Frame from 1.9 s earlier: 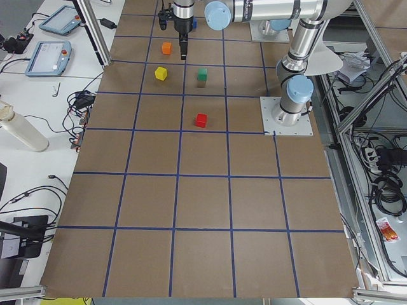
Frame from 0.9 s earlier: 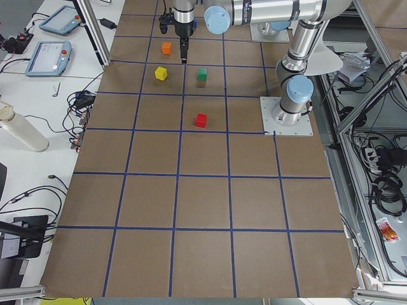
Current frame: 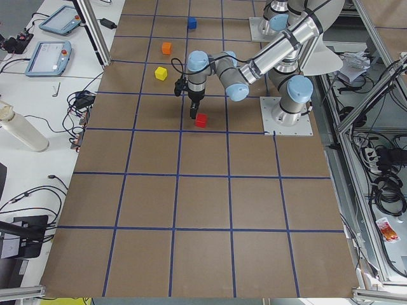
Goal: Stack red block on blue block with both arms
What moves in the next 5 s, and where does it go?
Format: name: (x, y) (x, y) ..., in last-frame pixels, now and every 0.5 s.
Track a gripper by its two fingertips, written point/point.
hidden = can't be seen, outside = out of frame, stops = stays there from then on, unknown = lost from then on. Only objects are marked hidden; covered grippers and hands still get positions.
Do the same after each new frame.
red block: (201, 120) (201, 120) (201, 120) (193, 98) (184, 72) (188, 64) (192, 58) (194, 55) stops
left gripper: (193, 118)/(193, 112) (195, 121)/(196, 115) (198, 123)/(199, 117) (191, 100)/(192, 95) (182, 73)/(183, 69) (186, 66)/(187, 61) (190, 59)/(191, 55) (188, 57)/(189, 52) (181, 59)/(182, 54) (175, 60)/(176, 55) (178, 60)/(178, 55)

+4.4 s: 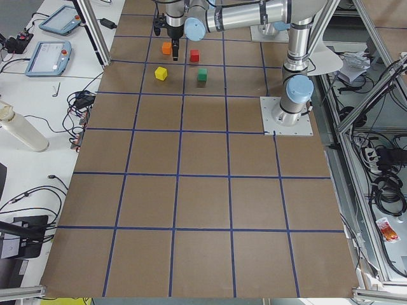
red block: (195, 55) (195, 55) (195, 55) (195, 55) (194, 53) (192, 34) (190, 13) (191, 8) (192, 9) (192, 12) (192, 15)
left gripper: (175, 60)/(176, 55) (177, 60)/(178, 55) (180, 60)/(181, 54) (183, 59)/(183, 54) stops
right gripper: outside outside outside (192, 58)/(192, 53) (191, 57)/(191, 52) (190, 37)/(190, 32) (188, 16)/(188, 12) (189, 11)/(189, 6) (190, 12)/(190, 7) (190, 14)/(190, 10) (190, 17)/(190, 12)

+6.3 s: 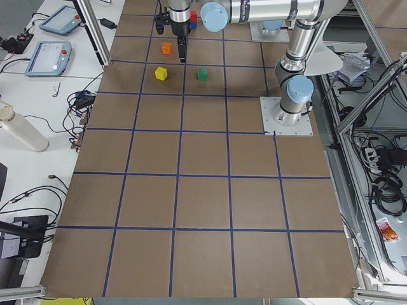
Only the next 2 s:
left gripper: (182, 62)/(182, 57) (182, 61)/(183, 56) (183, 59)/(184, 54) (185, 56)/(185, 51) (187, 55)/(187, 50)

